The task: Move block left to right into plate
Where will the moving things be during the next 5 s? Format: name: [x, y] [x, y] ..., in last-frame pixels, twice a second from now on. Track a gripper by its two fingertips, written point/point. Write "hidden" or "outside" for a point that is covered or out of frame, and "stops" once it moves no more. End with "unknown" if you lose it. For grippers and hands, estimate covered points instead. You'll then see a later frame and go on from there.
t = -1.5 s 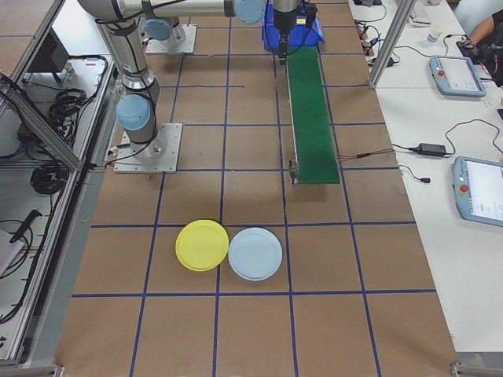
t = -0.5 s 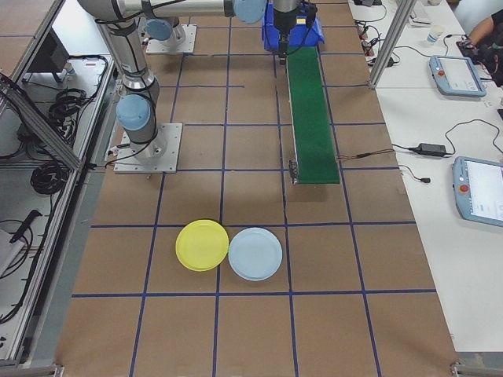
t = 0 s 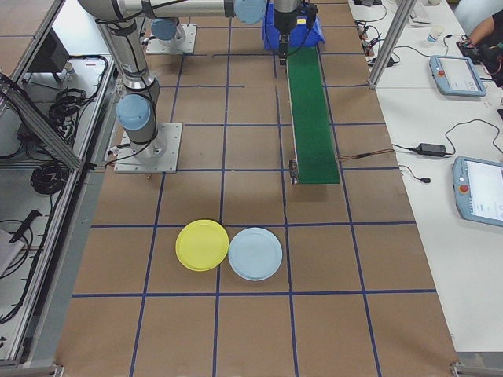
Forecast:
robot's left gripper: outside outside/[286, 6] [285, 9]/[283, 19] [283, 19]/[282, 27] [281, 28]/[280, 29] [288, 9]/[288, 10] [300, 2]/[300, 3] [304, 23]/[304, 24] [307, 40]/[307, 42] [306, 43]/[307, 52] [302, 34]/[303, 43]

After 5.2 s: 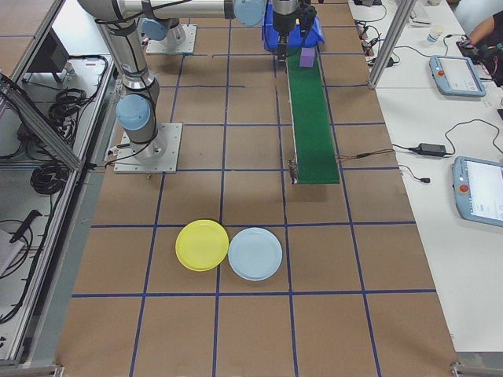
purple block: [307, 57] [308, 62] [309, 67] [309, 71] [310, 76] [311, 80] [312, 85] [312, 90] [313, 96] [314, 101] [315, 107]
yellow block: [299, 20] [299, 20] [299, 20] [299, 20] [299, 20] hidden hidden [303, 31] [302, 40] [301, 49] [301, 56]
robot's left gripper: [304, 27]/[304, 37] [311, 7]/[311, 19] [308, 11]/[308, 21] [303, 25]/[303, 31] [304, 23]/[304, 25] [301, 5]/[301, 7] [304, 9]/[305, 10] [308, 31]/[309, 33] [307, 42]/[307, 46] [305, 42]/[305, 52] [304, 27]/[304, 37]

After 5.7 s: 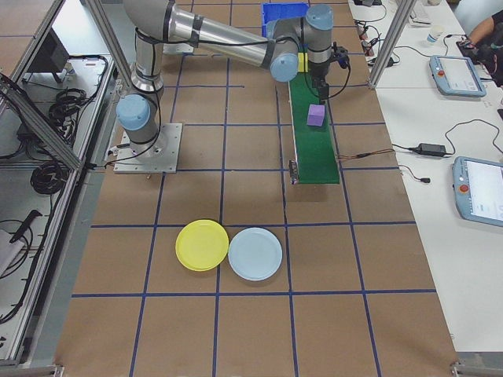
purple block: [316, 115] [317, 121] [316, 133] [310, 157] [305, 180] [284, 215] [254, 256] stops
yellow block: [303, 62] hidden hidden hidden [306, 82] [306, 86] [307, 92] [308, 97] [308, 102] [309, 107] [310, 113]
robot's right gripper: [316, 88]/[322, 103] [328, 108]/[331, 124] [327, 117]/[327, 131] [323, 137]/[322, 143] [319, 169]/[318, 176] [288, 219]/[288, 228] [260, 243]/[260, 269] [259, 244]/[259, 271] [276, 219]/[278, 246] [306, 163]/[307, 186] [322, 119]/[319, 141]

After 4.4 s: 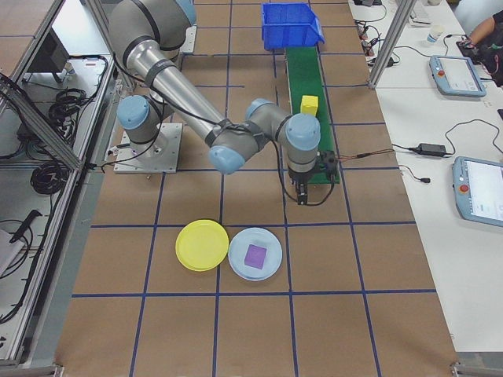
yellow block: [309, 106] [310, 112] [311, 118] [311, 123] [311, 129] [309, 134] [304, 140] [285, 159] [246, 196] [207, 234] [196, 244]
robot's right gripper: [300, 177]/[301, 201] [319, 127]/[317, 149] [324, 110]/[321, 132] [322, 112]/[318, 133] [317, 115]/[312, 135] [313, 128]/[311, 135] [311, 129]/[310, 136] [288, 162]/[285, 169] [238, 214]/[235, 222] [205, 229]/[194, 253] [202, 234]/[191, 259]

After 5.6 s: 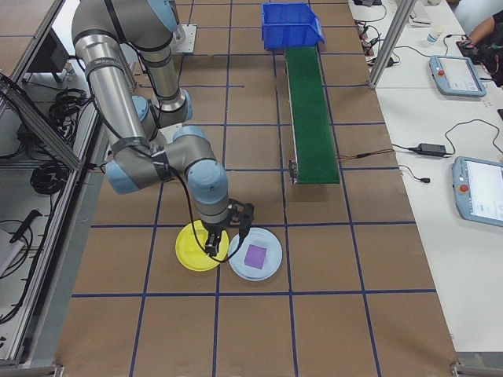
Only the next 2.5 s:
robot's right gripper: [223, 223]/[216, 250] [244, 161]/[245, 186] [255, 97]/[262, 118] [274, 50]/[277, 68] [282, 43]/[281, 60] [282, 51]/[280, 67]

